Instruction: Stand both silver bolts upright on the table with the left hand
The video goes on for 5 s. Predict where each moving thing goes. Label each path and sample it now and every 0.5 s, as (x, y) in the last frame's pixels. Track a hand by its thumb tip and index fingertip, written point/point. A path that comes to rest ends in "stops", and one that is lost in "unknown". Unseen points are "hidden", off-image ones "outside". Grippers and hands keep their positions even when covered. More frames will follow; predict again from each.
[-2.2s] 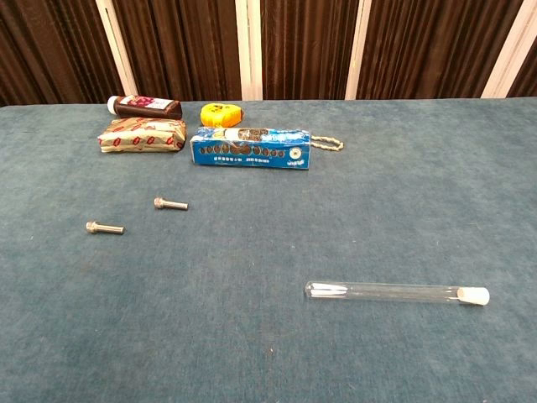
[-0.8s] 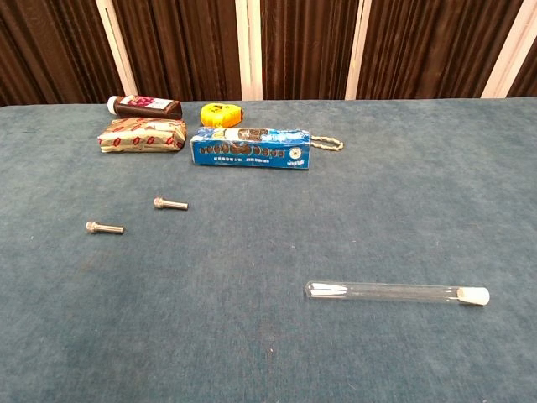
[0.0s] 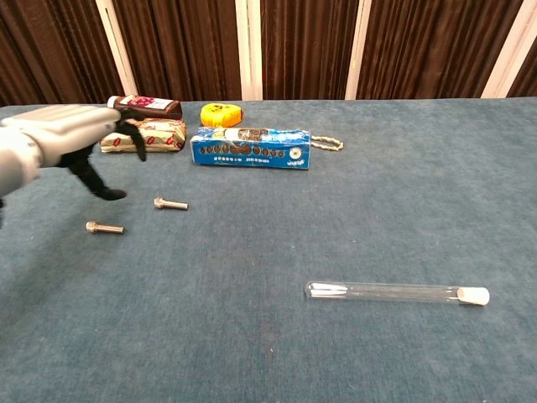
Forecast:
silver bolt: (170, 204) (170, 204) (170, 204) (170, 204) (170, 204) (170, 204) (171, 204) (171, 203) (172, 191) (183, 193) (194, 198)
five-fingered robot hand: (125, 194)/(143, 160) (172, 195)/(183, 167) (184, 208)/(193, 185) (183, 211)/(190, 193) (180, 212)/(186, 198) (181, 212)/(185, 201) (184, 212)/(187, 203) (185, 211)/(187, 202) (185, 196)/(187, 188) (194, 190)/(196, 183) (200, 191)/(202, 184)

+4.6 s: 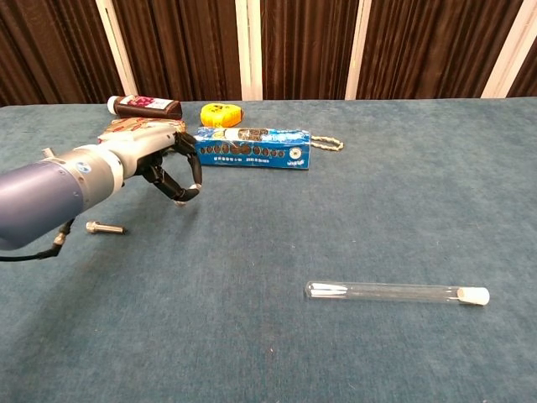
silver bolt: (187, 196) (196, 199) (188, 205) (190, 209) stops
five-fingered robot hand: (197, 191)/(199, 185) (201, 191)/(202, 184) (193, 195)/(195, 189) (188, 196)/(192, 190) (188, 198)/(195, 193) (176, 192)/(190, 181) (140, 184)/(152, 172) (119, 212)/(129, 201) (114, 228)/(124, 217) (116, 231)/(124, 222) (119, 234)/(125, 226)

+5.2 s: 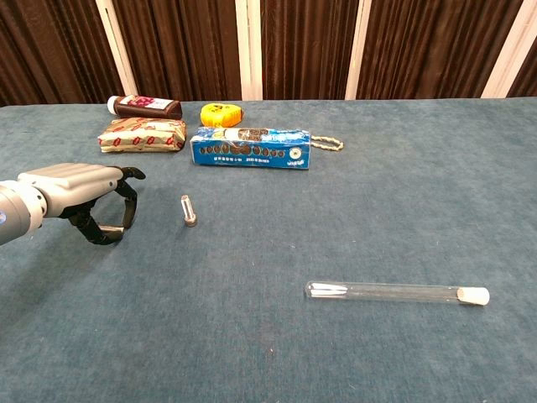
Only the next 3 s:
silver bolt: (104, 228) (110, 221) (128, 217) (124, 219) stops
five-fingered robot hand: (121, 235)/(126, 228) (124, 222)/(128, 214) (128, 209)/(132, 201) (121, 213)/(127, 205) (117, 210)/(133, 191) (62, 165)/(86, 121) outside

